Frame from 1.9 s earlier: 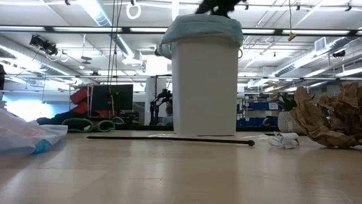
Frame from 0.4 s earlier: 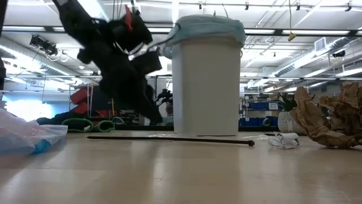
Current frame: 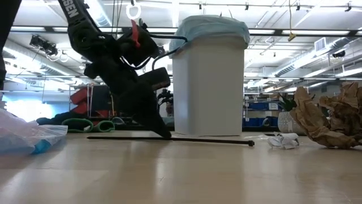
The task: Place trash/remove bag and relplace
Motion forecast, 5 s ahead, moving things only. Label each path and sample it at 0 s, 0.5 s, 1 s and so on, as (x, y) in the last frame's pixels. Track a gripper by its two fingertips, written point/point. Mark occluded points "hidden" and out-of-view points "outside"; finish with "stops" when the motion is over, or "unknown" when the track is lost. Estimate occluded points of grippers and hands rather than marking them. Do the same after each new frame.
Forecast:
crumpled brown paper: (331, 117) (331, 117) (331, 117) (331, 117) (331, 117) (331, 117) (331, 117) (336, 118) (338, 111) hidden hidden
small clear plastic scrap: (164, 135) (146, 113) hidden hidden hidden hidden hidden hidden hidden hidden hidden
robot's left gripper: (162, 149)/(161, 150) (145, 140)/(145, 140) (150, 33)/(150, 33) outside (198, 22)/(201, 18) (186, 15)/(194, 9) (160, 8)/(166, 2) (156, 18)/(161, 12) (150, 24)/(155, 18) (150, 24)/(156, 17) outside
robot's right gripper: outside outside outside/(255, 1) outside outside (296, 38)/(299, 45) (349, 49)/(337, 72) (343, 109)/(328, 115) (349, 141)/(348, 141) (263, 27)/(263, 27) outside

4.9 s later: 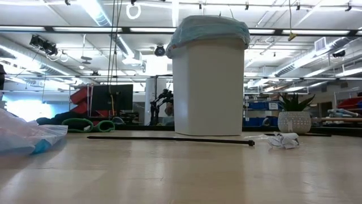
robot's left gripper: (166, 1)/outside outside (152, 8)/outside (150, 8)/(155, 0) (144, 19)/(149, 13) (149, 40)/(153, 35) (150, 39)/(152, 36) (152, 37)/(155, 33) (157, 33)/(161, 28) (157, 34)/(160, 30) (155, 36)/(159, 32)
robot's right gripper: outside (199, 23)/(199, 23) (196, 24)/(201, 28) outside/(210, 9) (234, 9)/(244, 14) (264, 45)/(272, 48) (275, 72)/(283, 74) (291, 94)/(298, 95) (293, 113)/(299, 113) (294, 134)/(295, 133) (276, 118)/(277, 118)

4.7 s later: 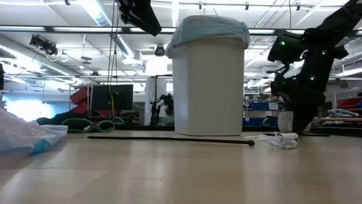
smaller black zip tie: (297, 135) (297, 135) (297, 135) (289, 96) (281, 57) (244, 33) (216, 23) hidden hidden hidden hidden
robot's left gripper: (157, 35)/(160, 31) (155, 37)/(158, 33) (155, 37)/(158, 33) (155, 37)/(158, 33) (154, 37)/(158, 35) (161, 33)/(167, 28) (160, 34)/(166, 29) (156, 35)/(162, 29) (153, 38)/(154, 31) (158, 43)/(153, 31) (166, 29)/(156, 12)
robot's right gripper: (291, 133)/(293, 133) (277, 121)/(277, 119) (290, 136)/(290, 135) (301, 143)/(301, 143) (275, 84)/(275, 84) outside (200, 30)/(200, 30) (199, 36)/(201, 37) outside/(223, 3) outside (242, 3)/(245, 9)

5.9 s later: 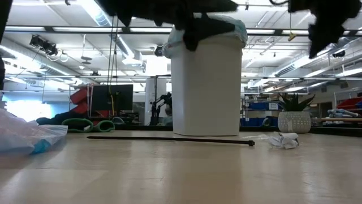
long black zip tie: (171, 139) (171, 139) (171, 139) (171, 139) (159, 140) (151, 142) stops
flat clear plastic wrapper: (203, 139) (203, 139) (203, 139) (208, 137) (188, 134) (212, 61) (215, 6) hidden hidden hidden hidden
robot's left gripper: (233, 23)/(235, 3) (235, 86)/(245, 74) (206, 126)/(217, 121) (192, 151)/(201, 153) (177, 156)/(177, 156) (214, 58)/(214, 58) (219, 1)/(219, 1) (197, 44)/(197, 44) (197, 46)/(197, 46) (193, 45)/(202, 40) outside
robot's right gripper: (313, 50)/(311, 56) (335, 89)/(330, 92) (318, 91)/(314, 93) (308, 89)/(306, 90) (305, 89)/(304, 89) (303, 88)/(302, 88) (299, 87)/(299, 87) (301, 85)/(301, 86) (301, 85)/(300, 86) (309, 102)/(307, 103) (291, 109)/(286, 111)

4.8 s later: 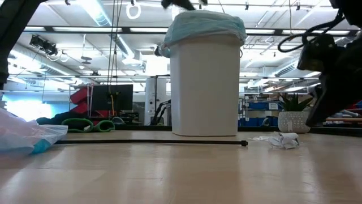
white trash bin with blue liner: (204, 74) (204, 74) (204, 74) (204, 74) (204, 74) (204, 74) (204, 74) (204, 74) (205, 74) (209, 75) (213, 77)
crinkled clear plastic wrapper: (265, 138) (265, 138) (266, 131) (267, 125) (271, 54) hidden hidden hidden hidden hidden hidden
robot's left gripper: (196, 16)/(206, 7) outside outside outside outside outside outside (144, 2)/outside (162, 16)/(165, 7) (186, 25)/(182, 13) (232, 45)/(229, 31)
robot's right gripper: (309, 120)/(306, 121) (275, 119)/(268, 119) (281, 165)/(274, 160) (282, 156)/(282, 156) (259, 49)/(259, 49) outside (205, 4)/(205, 4) (198, 25)/(199, 27) outside/(214, 7) outside outside

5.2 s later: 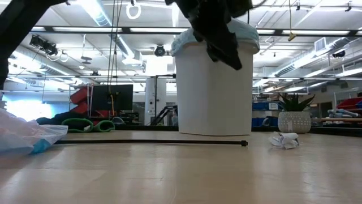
crumpled white paper: (284, 141) (284, 141) (283, 138) (282, 141) (261, 94) hidden hidden hidden hidden hidden hidden
robot's left gripper: (237, 62)/(231, 50) (277, 98)/(280, 82) (278, 135)/(294, 129) (272, 154)/(279, 156) (262, 99)/(262, 99) outside outside (205, 23)/(205, 23) (200, 41)/(201, 40) (198, 40)/(206, 37) outside
robot's right gripper: outside outside outside outside outside outside (276, 3)/(276, 18) (262, 36)/(262, 51) (242, 49)/(243, 66) (245, 55)/(242, 69) (246, 95)/(240, 102)

